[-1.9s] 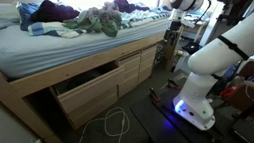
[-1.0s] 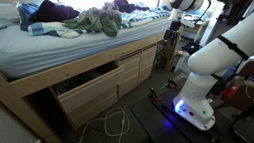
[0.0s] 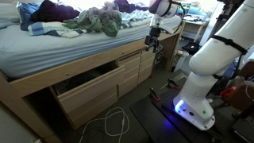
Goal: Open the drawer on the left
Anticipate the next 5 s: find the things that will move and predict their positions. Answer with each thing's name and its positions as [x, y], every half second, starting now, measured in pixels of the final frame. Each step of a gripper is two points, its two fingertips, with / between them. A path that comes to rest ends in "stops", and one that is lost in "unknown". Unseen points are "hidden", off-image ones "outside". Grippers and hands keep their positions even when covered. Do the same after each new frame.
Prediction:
gripper: [154, 53]/[147, 51] [144, 55]/[137, 52] [144, 55]/[137, 53] [135, 62]/[126, 58] [130, 65]/[122, 61] [129, 66]/[121, 62] [116, 70]/[107, 62] [108, 71]/[100, 63] [109, 74]/[101, 66] [111, 76]/[102, 70] [110, 75]/[103, 69]

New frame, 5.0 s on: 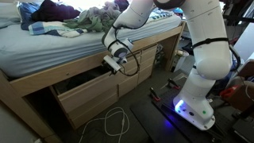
wide light wooden drawer: [89, 85] [89, 85] [89, 85] [89, 85] [89, 85] [89, 85] [89, 85] [89, 85] [92, 88] [95, 91] [95, 92]
gripper: [110, 75]/[103, 69] [111, 76]/[105, 70] [107, 74]/[106, 72] [105, 74]/[105, 74] [105, 74]/[105, 74] [103, 73]/[103, 73] [102, 74]/[102, 74] [103, 75]/[103, 75] [104, 80]/[104, 79] [105, 82]/[105, 82] [104, 80]/[104, 80]

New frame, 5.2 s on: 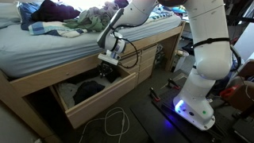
gripper: [102, 78]/[102, 78] [103, 78]/[103, 78] [109, 83]/[109, 83] [114, 87]/[114, 87] [118, 88]/[118, 88] [119, 88]/[119, 88] [109, 83]/[109, 83] [109, 83]/[109, 83] [112, 85]/[111, 85] [114, 88]/[114, 88] [113, 87]/[113, 87]

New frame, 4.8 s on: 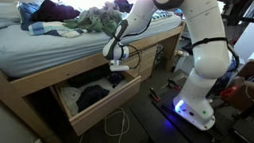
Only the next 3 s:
gripper: [114, 88]/[114, 88] [112, 87]/[112, 87] [117, 91]/[117, 91] [119, 90]/[119, 90] [122, 91]/[122, 91] [121, 88]/[121, 88] [118, 85]/[117, 85]

